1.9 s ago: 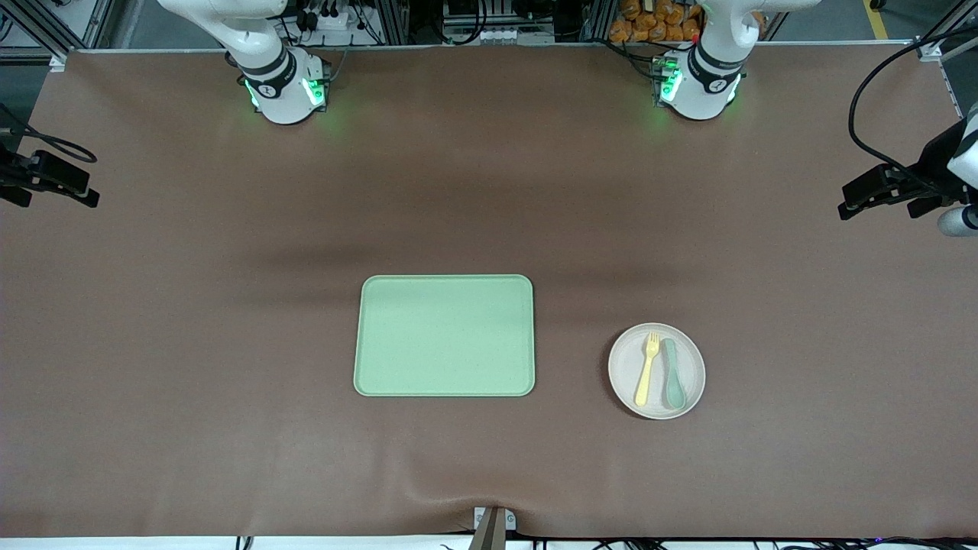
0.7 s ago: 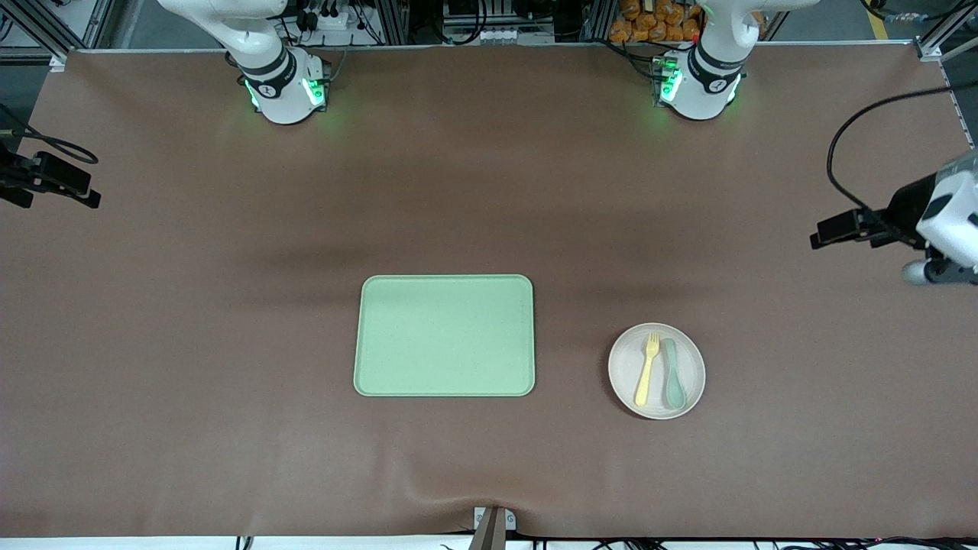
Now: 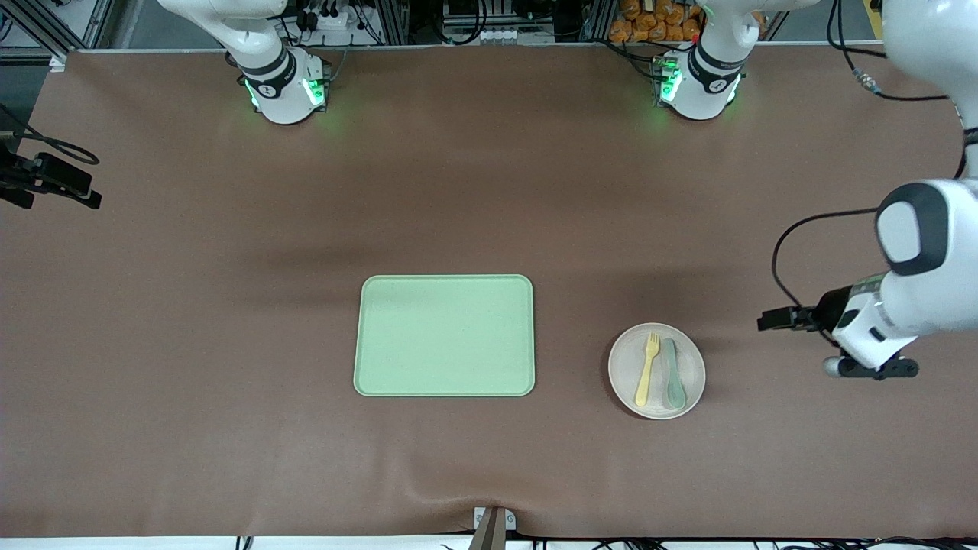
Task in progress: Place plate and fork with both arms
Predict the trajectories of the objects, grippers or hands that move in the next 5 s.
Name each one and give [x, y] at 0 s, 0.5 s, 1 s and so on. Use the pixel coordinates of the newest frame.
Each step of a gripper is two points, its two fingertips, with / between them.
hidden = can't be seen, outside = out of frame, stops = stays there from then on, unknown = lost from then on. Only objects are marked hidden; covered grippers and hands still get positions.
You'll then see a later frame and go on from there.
beige round plate: [657, 371] [657, 371] [657, 371] [657, 371] [657, 371] [657, 371] [657, 371] [657, 373] [647, 376] [614, 375] [569, 369]
yellow fork: [648, 368] [648, 368] [648, 368] [648, 368] [648, 368] [648, 368] [648, 368] [648, 369] [638, 375] [605, 374] [562, 367]
green spoon: [674, 374] [674, 374] [674, 374] [674, 374] [674, 374] [674, 374] [674, 374] [674, 376] [664, 379] [631, 377] [588, 370]
robot's left gripper: [761, 325]/[805, 325] [722, 357]/[763, 357] [694, 367]/[729, 369] [693, 369]/[715, 370] [691, 368]/[709, 369] [692, 368]/[703, 368] [695, 369]/[701, 369] [698, 372]/[700, 372] [688, 376]/[690, 376] [668, 376]/[670, 376] [601, 359]/[603, 359]

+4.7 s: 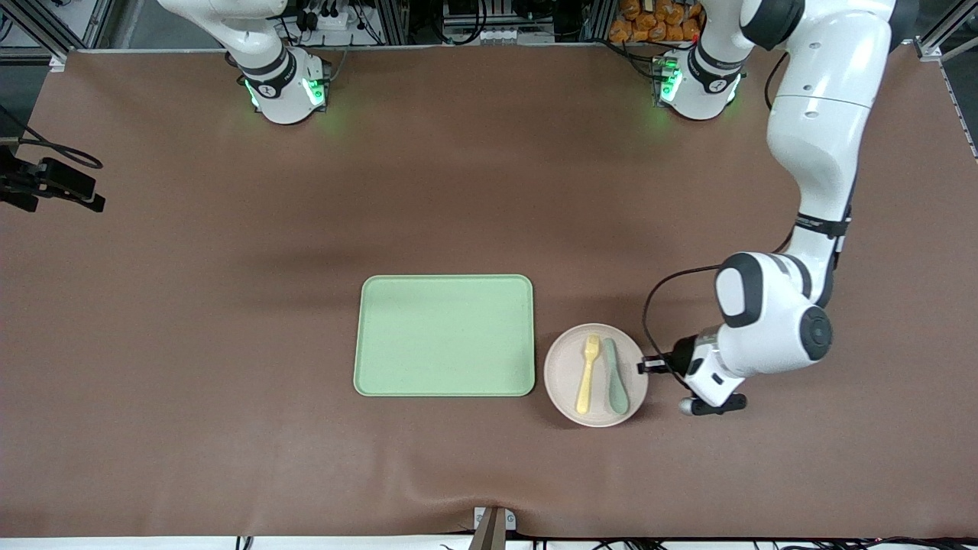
beige round plate: [596, 374] [549, 365] [501, 355] [464, 346] stops
yellow fork: [588, 373] [541, 363] [495, 354] [458, 345] stops
green spoon: [614, 376] [567, 365] [521, 354] [483, 343] stops
robot's left gripper: [638, 369]/[640, 369] [579, 354]/[580, 354] [523, 338]/[525, 337] [503, 330]/[505, 330] [495, 325]/[497, 325] [495, 329]/[502, 328] [477, 338]/[510, 327] [524, 335]/[567, 322] [631, 360]/[679, 350] [708, 376]/[759, 373] [740, 343]/[791, 342]
robot's right gripper: [38, 206]/[100, 206] [39, 206]/[101, 207] [41, 207]/[103, 207] [42, 207]/[104, 207] [42, 207]/[104, 207] [42, 207]/[104, 207] [45, 209]/[107, 209] [71, 224]/[130, 222] [116, 249]/[171, 245] [149, 270]/[202, 263] [246, 308]/[292, 295]

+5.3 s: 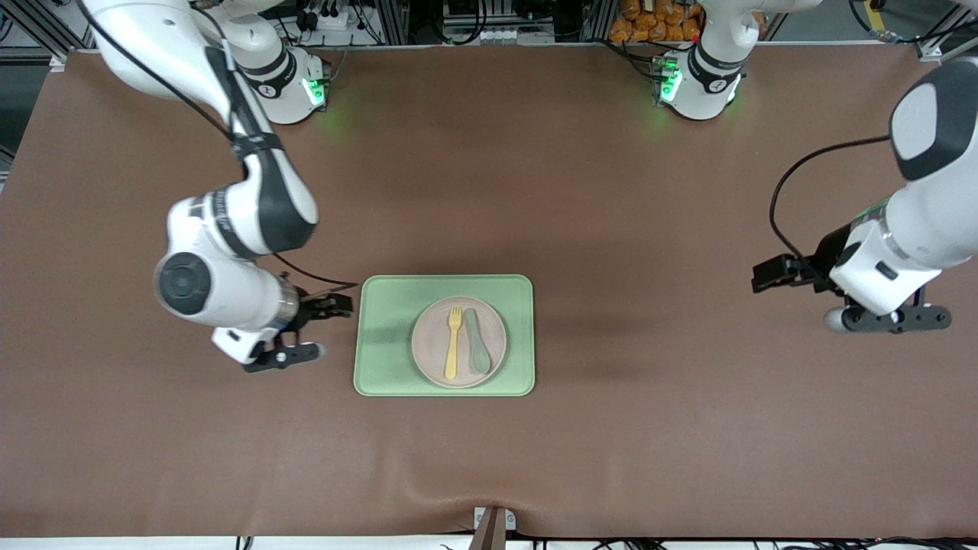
robot's left gripper: [755, 289]/[811, 288] [770, 226]/[828, 225] [776, 207]/[833, 205] [795, 217]/[855, 213] [813, 223]/[875, 219] [813, 224]/[875, 220] [812, 224]/[875, 223] [816, 225]/[879, 224] [813, 225]/[875, 224] [810, 225]/[872, 225] [805, 225]/[867, 225]
robot's right gripper: [299, 322]/[343, 312] [365, 334]/[407, 331] [386, 338]/[429, 335] [403, 342]/[440, 341] [417, 335]/[453, 334] [422, 332]/[456, 332] [423, 331]/[458, 331] [428, 329]/[462, 330] [439, 328]/[460, 328] stops

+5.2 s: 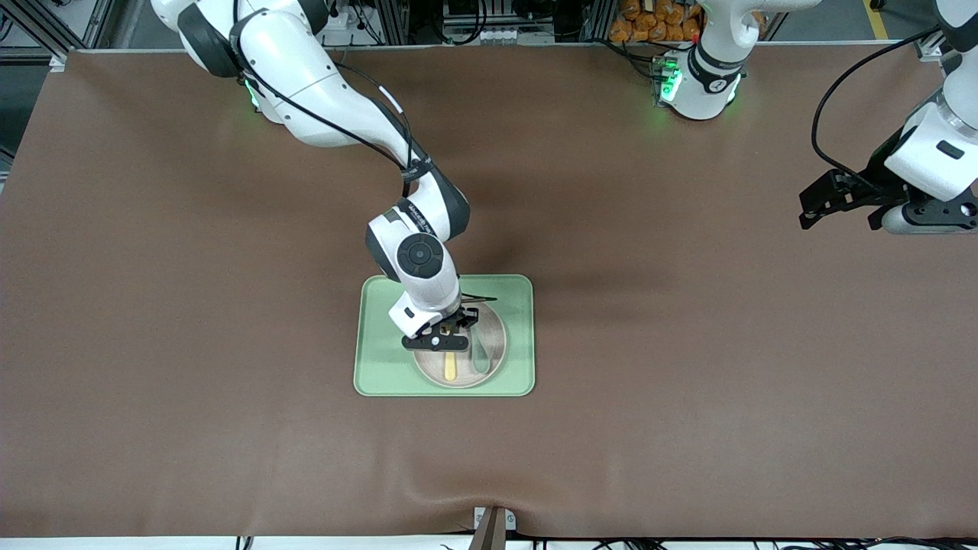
yellow fork: [454, 342] [439, 350] [396, 363] [396, 348] [387, 347] stops
robot's right gripper: [444, 329]/[455, 329] [433, 334]/[445, 335] [390, 345]/[403, 346] [388, 330]/[400, 331] [379, 330]/[391, 331] [382, 331]/[393, 332] [367, 334]/[398, 336] [293, 348]/[336, 349] [193, 324]/[242, 326] [76, 263]/[131, 263] [13, 198]/[75, 199]

